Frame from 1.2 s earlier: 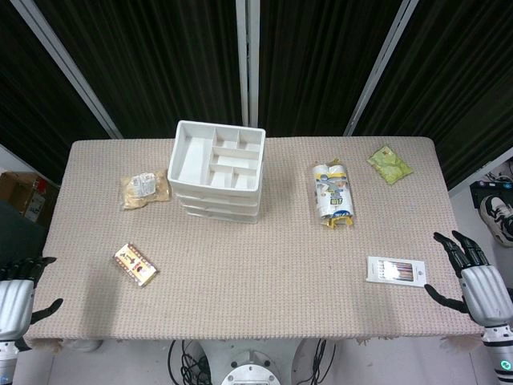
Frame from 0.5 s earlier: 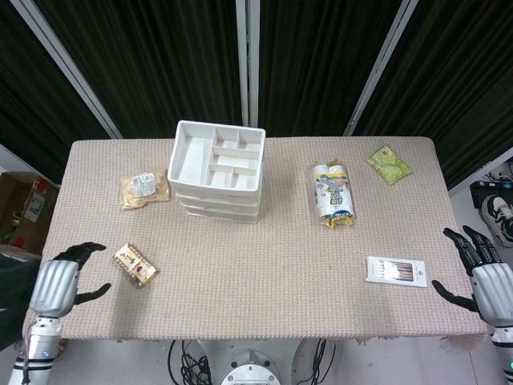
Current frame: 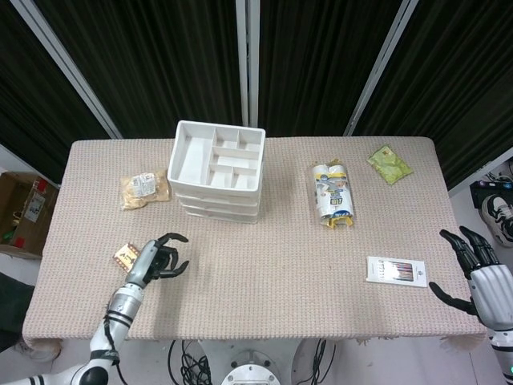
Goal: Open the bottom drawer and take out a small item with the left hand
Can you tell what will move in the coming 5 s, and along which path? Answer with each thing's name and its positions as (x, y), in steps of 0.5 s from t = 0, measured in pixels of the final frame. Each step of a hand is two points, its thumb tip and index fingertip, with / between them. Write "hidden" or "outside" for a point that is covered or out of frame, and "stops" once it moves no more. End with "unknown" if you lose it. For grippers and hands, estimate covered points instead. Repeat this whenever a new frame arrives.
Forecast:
clear plastic drawer: (222, 195) (222, 195) (222, 195) (223, 195) (223, 196) (223, 199) (222, 201) (222, 202) (222, 209) (223, 221) (224, 226)
small green square item: hidden hidden hidden hidden hidden hidden (218, 206) (218, 207) (219, 214) (220, 226) (221, 233)
left robot hand: (188, 261)/(188, 241) (221, 242)/(216, 219) (228, 230)/(221, 209) (236, 226)/(231, 210) (236, 227)/(234, 214) (231, 238)/(229, 221) (222, 251)/(219, 224) (216, 243)/(218, 216) (218, 250)/(221, 226) (221, 265)/(226, 239) (220, 261)/(228, 233)
right robot hand: (430, 283)/(440, 231) (426, 284)/(437, 232) (430, 285)/(442, 233) (433, 285)/(445, 233) (434, 286)/(446, 234) (432, 287)/(444, 235) (431, 287)/(442, 235) (436, 287)/(448, 236) (437, 288)/(450, 236) stops

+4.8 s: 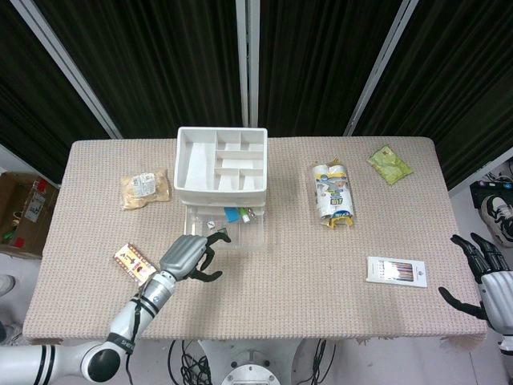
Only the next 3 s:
left robot hand: (221, 273)/(230, 241) (217, 242)/(225, 220) (220, 241)/(230, 220) (219, 240)/(226, 223) (221, 236)/(226, 225) (238, 248)/(237, 246) (262, 270)/(253, 283)

